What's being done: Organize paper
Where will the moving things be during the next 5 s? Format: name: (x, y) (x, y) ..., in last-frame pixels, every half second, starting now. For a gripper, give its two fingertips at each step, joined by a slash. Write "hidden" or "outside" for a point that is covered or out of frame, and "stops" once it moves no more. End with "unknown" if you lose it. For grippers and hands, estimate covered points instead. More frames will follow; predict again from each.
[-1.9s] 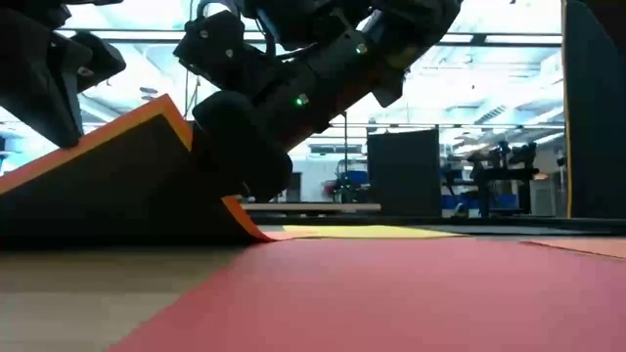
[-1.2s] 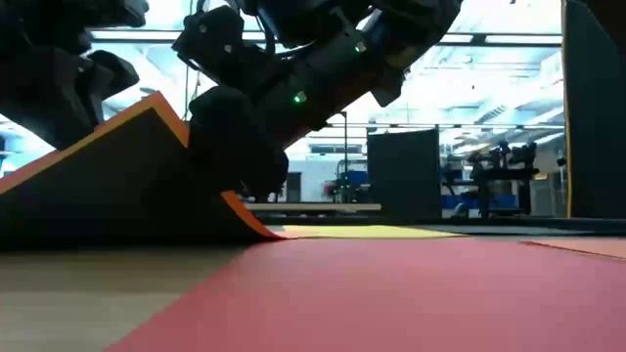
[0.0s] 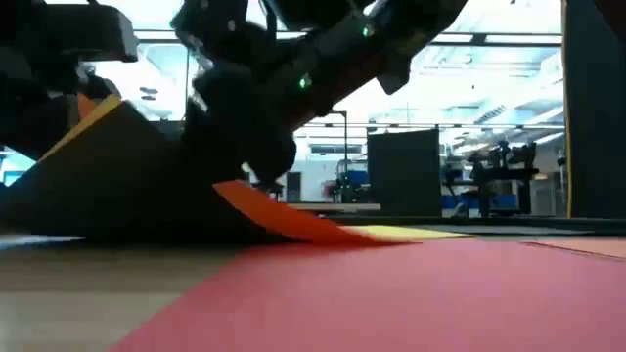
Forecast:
orange paper sheet: (178, 188) (178, 186) (178, 181) (181, 155) (173, 94) (159, 69) (195, 55) (184, 68) (196, 62) (237, 18) (243, 5)
yellow paper sheet: (129, 188) (123, 244) stops
black paper sheet: (132, 191) (123, 246) hidden hidden hidden hidden hidden hidden hidden hidden hidden
robot's left gripper: (102, 191)/(102, 191) (101, 191)/(101, 191) (101, 188)/(101, 188) (129, 119)/(129, 119) (144, 48)/(144, 48) (113, 31)/(113, 31) outside outside outside (129, 85)/(119, 80) (162, 36)/(162, 23)
robot's right gripper: (134, 190)/(141, 184) (198, 165)/(208, 152) (252, 224)/(261, 209) (242, 199)/(242, 199) (233, 99)/(233, 99) (241, 66)/(241, 66) (260, 11)/(260, 11) outside outside outside outside

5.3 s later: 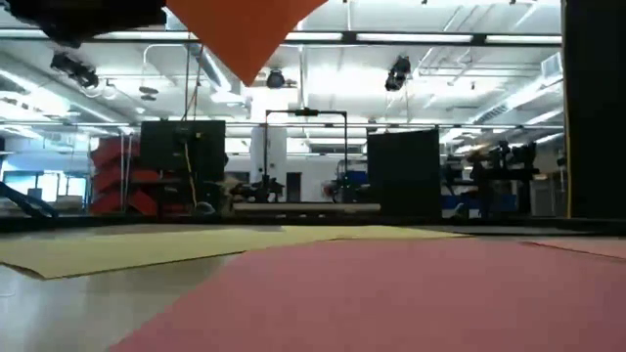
orange paper sheet: (246, 5) (260, 7) (289, 8) (277, 10) (236, 14) (220, 18) (367, 78) (430, 132) (485, 116) (533, 115) (569, 127)
pink paper sheet: (401, 293) (401, 293) (401, 293) (401, 293) (401, 293) (401, 293) (401, 293) (401, 293) (401, 293) (401, 293) (423, 294)
robot's left gripper: (164, 18)/(165, 4) outside outside outside outside outside outside outside outside outside outside

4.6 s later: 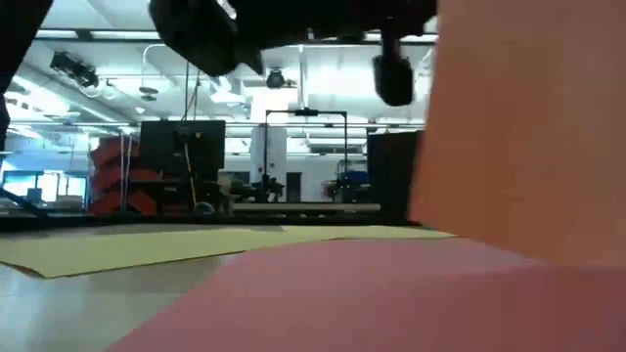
orange paper sheet: (538, 127) (577, 127) (582, 54) (553, 108) (523, 161) (518, 191) (518, 225) (533, 269) (533, 279) (537, 279) (539, 279)
pink paper sheet: (401, 293) (428, 294) stops
robot's left gripper: outside outside outside (524, 26)/(524, 26) (527, 53)/(527, 53) (526, 85)/(531, 73) (534, 92)/(544, 49) (499, 167)/(513, 132) (469, 181)/(479, 155) (384, 167)/(383, 159) (387, 206)/(385, 207)

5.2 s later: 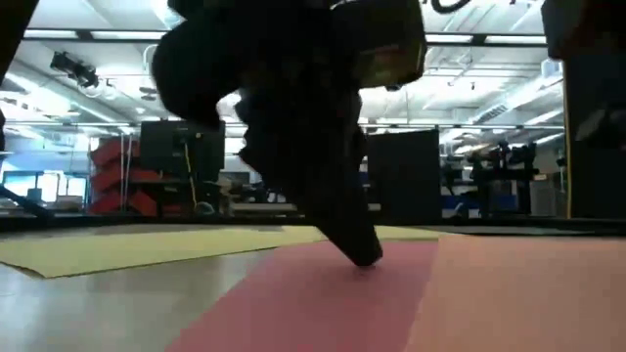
orange paper sheet: (540, 279) (582, 262) (590, 254) (592, 252) (592, 252) (594, 249) (597, 245) (597, 235) (589, 245) stops
pink paper sheet: (428, 294) (395, 295) (394, 295) (396, 295) (398, 295) (398, 295) (395, 295) stops
robot's left gripper: (373, 257)/(371, 261) (330, 293)/(322, 300) (327, 299)/(318, 306) (330, 299)/(321, 307) (332, 299)/(324, 306) (332, 299)/(324, 306) (328, 300)/(320, 308) (321, 303)/(312, 311) (321, 303)/(313, 310) (340, 261)/(333, 264) (346, 171)/(339, 166)
robot's right gripper: outside outside outside (610, 187)/(585, 192) (569, 282)/(543, 276) outside outside outside outside (615, 144)/(591, 147) (517, 85)/(509, 90)

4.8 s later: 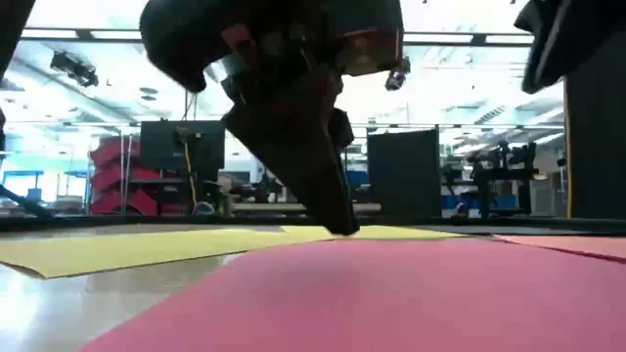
yellow paper sheet: (122, 247) (122, 247) (122, 247) (123, 247) (132, 246) (135, 246) (137, 247) (133, 248) (117, 255) (95, 263) (89, 256)
black paper sheet: hidden hidden hidden hidden hidden hidden hidden (132, 253) (119, 261) (98, 269) (90, 261)
robot's left gripper: (350, 230)/(345, 229) (284, 72)/(279, 66) (175, 205)/(174, 205) (145, 237)/(145, 238) (147, 239)/(147, 240) (152, 237)/(152, 238) (166, 230)/(167, 230) (166, 232)/(166, 232) (116, 258)/(116, 257) (51, 267)/(48, 263) (47, 262)/(46, 262)
robot's right gripper: (545, 86)/(533, 93) (426, 84)/(425, 91) (348, 176)/(354, 181) (337, 222)/(344, 228) (342, 228)/(350, 233) (341, 226)/(348, 231) (345, 228)/(353, 234) (330, 217)/(338, 224) (313, 208)/(323, 216) (337, 225)/(348, 230) (323, 214)/(334, 219)

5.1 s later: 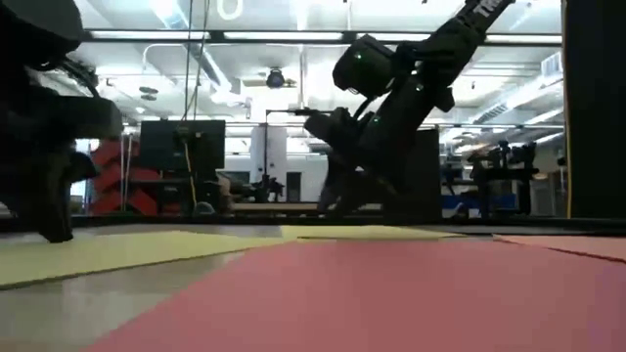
yellow paper sheet: (90, 253) (84, 252) (78, 253) (72, 254) (68, 254) (67, 254) (68, 255) (65, 255) (59, 256) (54, 258) (51, 259)
black paper sheet: (90, 258) (84, 257) (79, 259) (74, 260) (70, 260) (69, 260) (70, 261) (67, 261) (61, 263) (56, 265) (55, 267)
yellow paper sheet: (366, 232) (366, 232) (366, 232) (366, 232) (366, 232) (366, 232) (362, 232) (348, 232) stops
robot's left gripper: (56, 248)/(55, 248) (61, 168)/(60, 168) (15, 252)/(13, 252) outside outside outside outside outside outside outside outside
robot's right gripper: (320, 210)/(330, 217) (299, 194)/(309, 203) (300, 195)/(317, 210) (320, 212)/(342, 224) (323, 213)/(335, 217) (363, 213)/(363, 212) (373, 242)/(370, 240) (362, 242)/(362, 241) (307, 190)/(313, 197) (225, 215)/(246, 233) (219, 219)/(241, 238)

